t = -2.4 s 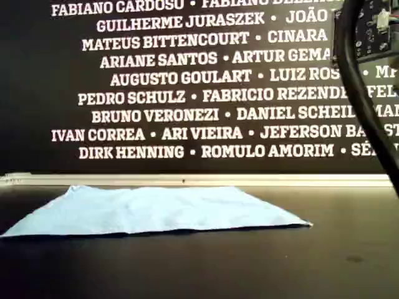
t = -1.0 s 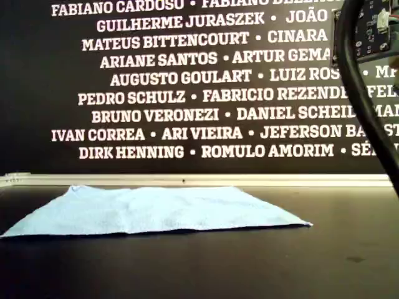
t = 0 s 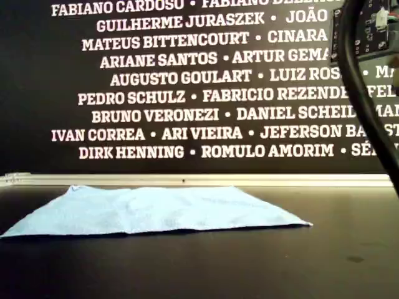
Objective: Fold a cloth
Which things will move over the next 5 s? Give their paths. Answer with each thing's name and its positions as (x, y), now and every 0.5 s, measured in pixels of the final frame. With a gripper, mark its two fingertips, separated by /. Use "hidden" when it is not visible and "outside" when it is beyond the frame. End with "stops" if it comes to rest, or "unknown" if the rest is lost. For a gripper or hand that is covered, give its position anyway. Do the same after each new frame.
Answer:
left gripper: outside outside outside outside outside (5, 239)/(39, 197) (13, 238)/(46, 197) (24, 236)/(56, 197) (27, 235)/(58, 200) (29, 235)/(41, 219) (33, 232)/(41, 223)
right gripper: outside outside outside outside outside (322, 226)/(314, 202) (295, 223)/(288, 200) (286, 222)/(278, 202) (284, 221)/(276, 202) (283, 221)/(277, 207) (284, 219)/(282, 213)

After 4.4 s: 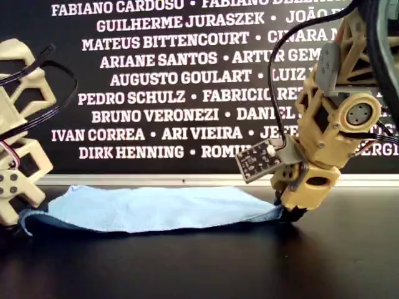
light blue cloth: (152, 210) (154, 210) (155, 210) (155, 213) (153, 217) (152, 219) (150, 226) stops
right gripper: (283, 221)/(276, 205) (283, 221)/(281, 214) (288, 215)/(286, 208) (299, 223)/(296, 216) (314, 235)/(311, 227) (325, 215)/(318, 202) (333, 181)/(318, 154) (303, 242)/(285, 211) (274, 259)/(259, 229) (266, 254)/(255, 230) (265, 253)/(261, 241)

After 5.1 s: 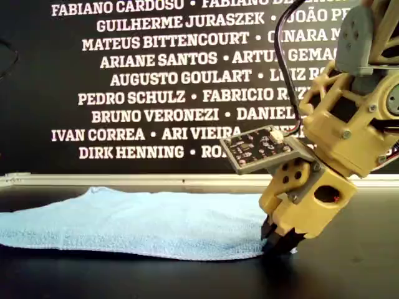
light blue cloth: (148, 224) (147, 214) (154, 203) (157, 198) (160, 196) (164, 193) (162, 199) stops
left gripper: outside outside (66, 174)/(71, 171) (76, 179)/(81, 176) (87, 184)/(92, 180) (92, 182)/(98, 176) (89, 192)/(101, 175) (79, 165)/(92, 141) (25, 77)/(39, 50) outside outside
right gripper: (265, 253)/(262, 244) (266, 212)/(262, 206) (249, 171)/(247, 167) (243, 169)/(240, 165) (244, 173)/(241, 169) (256, 172)/(254, 167) (260, 172)/(257, 162) (274, 141)/(268, 126) (291, 52)/(285, 37) outside outside

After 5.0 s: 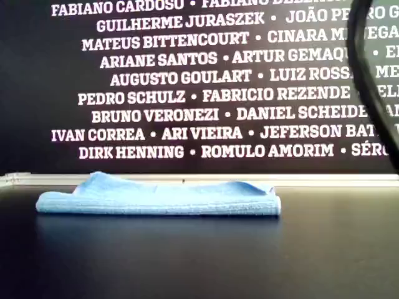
left gripper: outside outside outside outside outside outside (14, 209)/(36, 176) (35, 215)/(56, 181) (43, 214)/(60, 185) (50, 214)/(65, 190) (54, 214)/(64, 197)
right gripper: outside outside outside outside (334, 117)/(322, 93) (329, 163)/(315, 132) (272, 206)/(263, 176) (261, 198)/(255, 169) (261, 204)/(255, 179) (260, 211)/(254, 189) (261, 216)/(256, 200)

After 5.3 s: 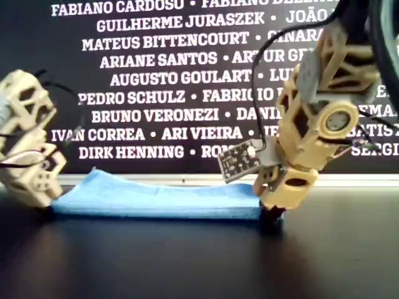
light blue cloth: (164, 200) (161, 207) (152, 209) (152, 219) (152, 221) (151, 220) (150, 219) (150, 219) (152, 221) (152, 221) (150, 214)
left gripper: (52, 214)/(60, 202) (22, 199)/(31, 188) outside outside outside outside outside outside outside outside outside
right gripper: (262, 219)/(259, 208) (280, 205)/(277, 194) (284, 206)/(281, 194) (298, 200)/(289, 175) (308, 200)/(296, 169) (307, 217)/(294, 187) (301, 233)/(288, 206) (302, 230)/(288, 202) (299, 234)/(285, 204) (293, 242)/(284, 218) (259, 193)/(255, 182)

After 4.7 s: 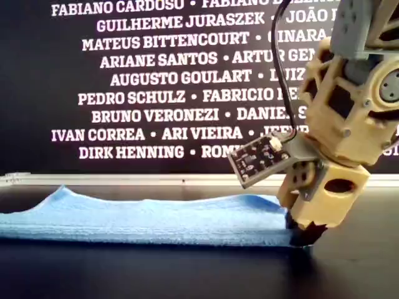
light blue cloth: (152, 221) (148, 209) (112, 200) (86, 197) (78, 204) (79, 213) (80, 217) stops
right gripper: (293, 244)/(288, 228) (237, 158)/(233, 151) (126, 121)/(122, 113) (47, 130)/(40, 114) (80, 123)/(70, 101) (173, 84)/(163, 60) outside (384, 85)/(376, 55) (381, 100)/(371, 71) (378, 115)/(367, 87) (378, 115)/(367, 87)

